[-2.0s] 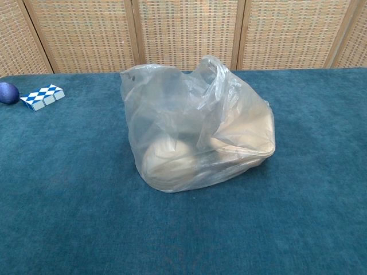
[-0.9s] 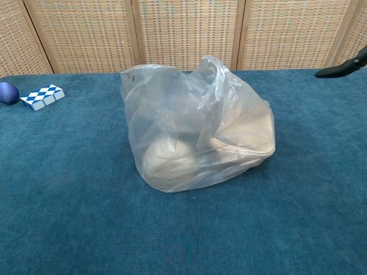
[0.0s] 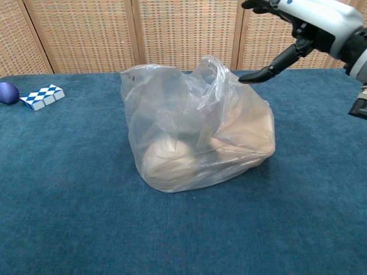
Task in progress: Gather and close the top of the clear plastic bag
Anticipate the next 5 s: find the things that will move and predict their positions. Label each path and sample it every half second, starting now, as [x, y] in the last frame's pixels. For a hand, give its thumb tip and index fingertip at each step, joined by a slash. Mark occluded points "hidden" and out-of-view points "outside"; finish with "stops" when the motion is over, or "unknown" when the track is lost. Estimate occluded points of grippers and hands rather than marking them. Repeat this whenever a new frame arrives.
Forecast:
clear plastic bag with containers: [194, 127] [193, 126] [193, 125] [195, 121] [196, 116] [196, 113] [196, 109] [196, 108] [193, 104] [192, 103] [192, 102]
left robot hand: outside outside outside outside outside [6, 111]/[50, 68] [46, 95]/[94, 76] [91, 74]/[128, 69] [108, 14]/[147, 47] [84, 4]/[150, 30] [78, 0]/[157, 22]
right robot hand: [240, 80]/[236, 0] [193, 78]/[188, 0] [170, 77]/[162, 0] [156, 45]/[152, 0] [167, 16]/[158, 0] [167, 2]/[159, 0] [164, 0]/[158, 0] [165, 0]/[159, 0] [165, 0]/[161, 0] [167, 0]/[163, 0] [170, 0]/[166, 0]

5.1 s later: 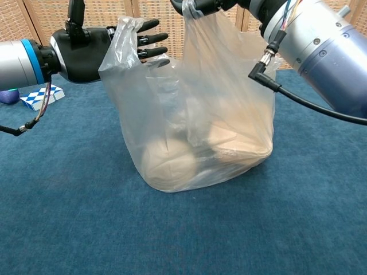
clear plastic bag with containers: [192, 101] [194, 100] [196, 96] [193, 95] [195, 94] [200, 94] [204, 94] stops
left robot hand: [79, 0]/[158, 22] [75, 0]/[161, 2] [71, 0]/[160, 0] [71, 0]/[163, 3] [81, 0]/[176, 7] [97, 0]/[196, 4] [112, 0]/[212, 6] [131, 0]/[230, 9] [139, 0]/[237, 12] [194, 42]/[239, 18] [198, 52]/[242, 16]
right robot hand: [170, 0]/[166, 0] [173, 0]/[169, 0] [181, 0]/[175, 0] outside outside outside outside outside outside outside outside

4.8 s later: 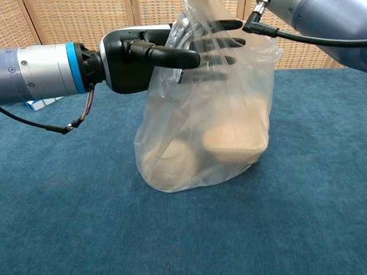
left robot hand: [198, 60]/[241, 24] [199, 40]/[243, 4] [212, 45]/[252, 0] [236, 52]/[263, 0] [241, 55]/[263, 0] [236, 41]/[258, 0] [225, 0]/[261, 0] [217, 0]/[267, 0] [254, 54]/[275, 0] [250, 84]/[276, 0] [245, 97]/[272, 0]

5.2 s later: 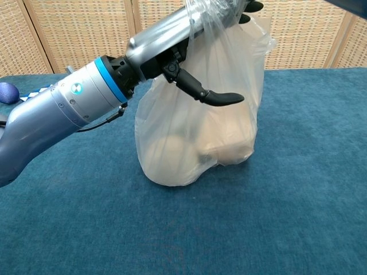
clear plastic bag with containers: [203, 91] [205, 92] [205, 93] [206, 92] [205, 93] [206, 93] [211, 93] [212, 91] [213, 93] [210, 102] [203, 97]
left robot hand: [243, 99]/[270, 0] [251, 94]/[280, 0] [253, 92]/[286, 0] [258, 96]/[301, 0] [261, 96]/[291, 0] [266, 97]/[296, 0] [271, 92]/[301, 0] [279, 77]/[297, 0] [278, 64]/[286, 0] [269, 50]/[260, 0] [256, 20]/[234, 0]
right robot hand: outside outside outside outside outside outside [124, 8]/[135, 0] [168, 10]/[175, 0] outside outside outside

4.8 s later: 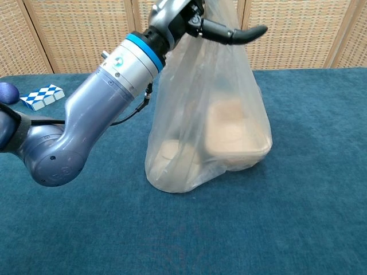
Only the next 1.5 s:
clear plastic bag with containers: [205, 100] [199, 91] [197, 74] [189, 67]
left robot hand: [266, 28]/[244, 0] [235, 5]/[215, 0] outside outside

